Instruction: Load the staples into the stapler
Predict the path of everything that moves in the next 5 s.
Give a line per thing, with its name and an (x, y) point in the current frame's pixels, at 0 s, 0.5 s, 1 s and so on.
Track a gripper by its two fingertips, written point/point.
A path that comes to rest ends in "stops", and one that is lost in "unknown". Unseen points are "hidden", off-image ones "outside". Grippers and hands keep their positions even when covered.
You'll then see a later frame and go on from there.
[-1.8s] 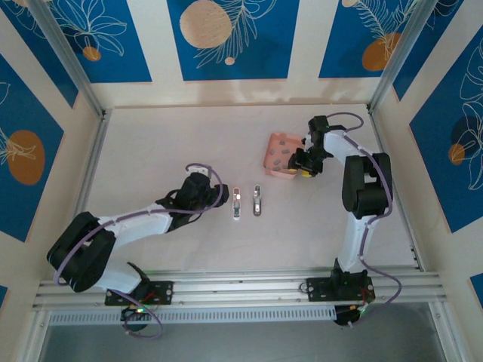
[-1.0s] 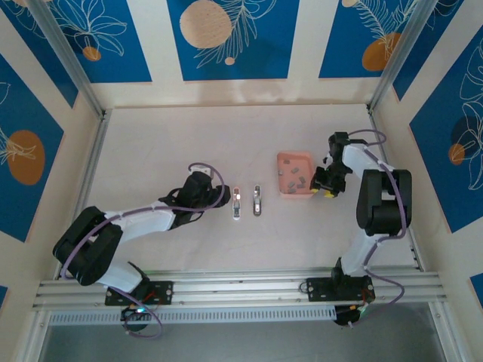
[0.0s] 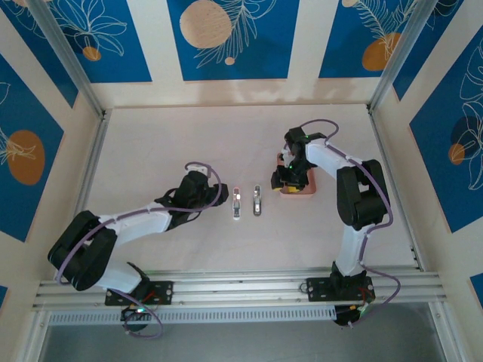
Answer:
pink plastic tray: (296, 174) (297, 184) (297, 194) stops
robot's left gripper: (209, 189)/(224, 188) (209, 191)/(224, 189) (212, 192)/(227, 191) (213, 192)/(227, 191) (213, 192)/(227, 191) (213, 192)/(227, 191) (213, 192)/(227, 191) (213, 192)/(227, 191) (213, 192)/(227, 191) (211, 190)/(225, 189) (224, 187)/(236, 188)
robot's right gripper: (276, 190)/(288, 190) (275, 199)/(286, 200) (276, 216)/(287, 217) (290, 189)/(299, 189) (293, 191)/(304, 192) (291, 189)/(301, 190) (293, 191)/(299, 191) (293, 191)/(298, 191) (294, 191)/(298, 191) (295, 191)/(298, 191) (295, 181)/(297, 181)

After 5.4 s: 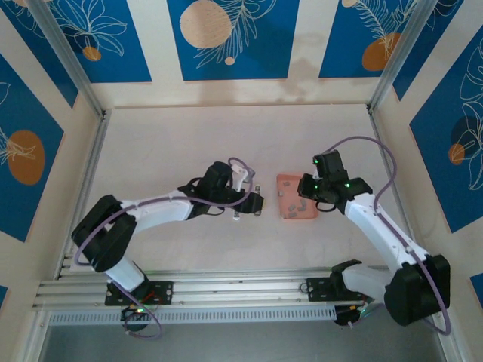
pink plastic tray: (297, 196) (297, 196) (300, 195) (306, 192) (312, 188) stops
robot's left gripper: (254, 200)/(265, 204) (273, 208)/(282, 211) (280, 211)/(290, 213) (297, 204)/(307, 206) (293, 193)/(304, 195) (250, 175)/(263, 179) (218, 181)/(233, 184) (203, 188)/(220, 192) (197, 189)/(214, 193) stops
robot's right gripper: (302, 187)/(305, 187) (312, 198)/(315, 199) (315, 198)/(318, 199) (317, 199)/(320, 201) (316, 198)/(319, 200) (296, 196)/(299, 197) (275, 199)/(278, 199) (263, 204)/(266, 204) (254, 201)/(257, 201) (256, 200)/(259, 200) (257, 199)/(260, 199)

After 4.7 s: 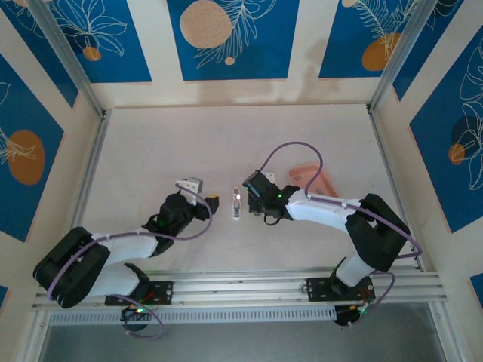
robot's left gripper: (198, 189)/(215, 194) (199, 189)/(216, 195) (199, 189)/(216, 195) (199, 189)/(216, 194) (199, 188)/(216, 194) (199, 188)/(216, 194) (201, 189)/(218, 195) (205, 190)/(221, 197) (205, 190)/(222, 196) (210, 187)/(226, 193) (213, 188)/(228, 193)
robot's right gripper: (256, 199)/(259, 199) (257, 200)/(260, 200) (257, 202)/(260, 202) (257, 204)/(260, 204) (257, 206)/(261, 206) (253, 201)/(261, 201) (260, 200)/(267, 201) (260, 207)/(265, 208) (259, 204)/(266, 206) (285, 188)/(295, 191) (302, 184)/(311, 188)

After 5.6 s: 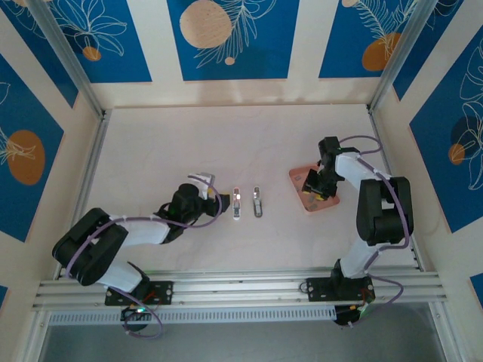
staple strip: (311, 200) (311, 200) (311, 200) (312, 196) hidden hidden hidden (276, 232) stops
robot's left gripper: (212, 190)/(228, 194) (212, 188)/(227, 192) (211, 188)/(227, 193) (207, 188)/(223, 192) (204, 188)/(221, 193) stops
robot's right gripper: (307, 193)/(315, 196) (304, 198)/(313, 201) (308, 200)/(313, 201) (308, 196)/(312, 197) (307, 185)/(311, 186) (293, 187)/(296, 188) (276, 222)/(280, 222) (273, 231)/(278, 231) (273, 223)/(281, 223) (273, 227)/(281, 228) (272, 230)/(279, 230)

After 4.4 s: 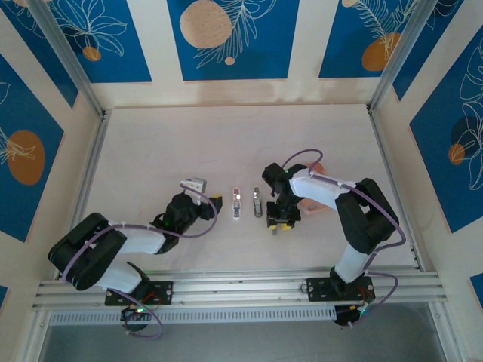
robot's left gripper: (202, 190)/(219, 195) (203, 190)/(220, 195) (204, 190)/(221, 195) (203, 192)/(220, 197) (199, 196)/(217, 199) (193, 197)/(212, 200) stops
robot's right gripper: (273, 227)/(282, 228) (272, 229)/(279, 230) (273, 230)/(277, 230) (273, 230)/(277, 230) (269, 219)/(273, 219) (246, 209)/(250, 209) (235, 206)/(238, 206) (236, 208)/(239, 208) stops

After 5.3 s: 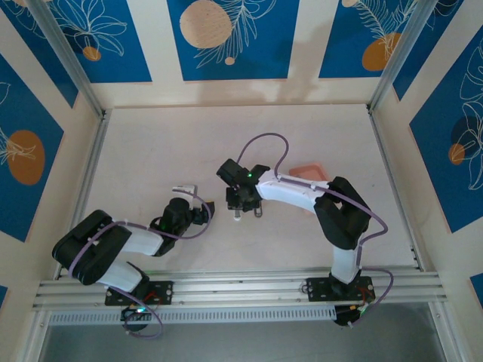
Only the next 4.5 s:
robot's left gripper: (190, 198)/(210, 201) (190, 199)/(210, 201) (191, 199)/(211, 202) (199, 188)/(219, 192) (227, 187)/(246, 194) (233, 182)/(253, 191) stops
robot's right gripper: (234, 204)/(241, 204) (236, 206)/(242, 206) (237, 210)/(241, 210) (244, 195)/(251, 195) (295, 180)/(305, 181) (315, 186)/(325, 186) (314, 186)/(323, 185) (312, 188)/(322, 187) stops

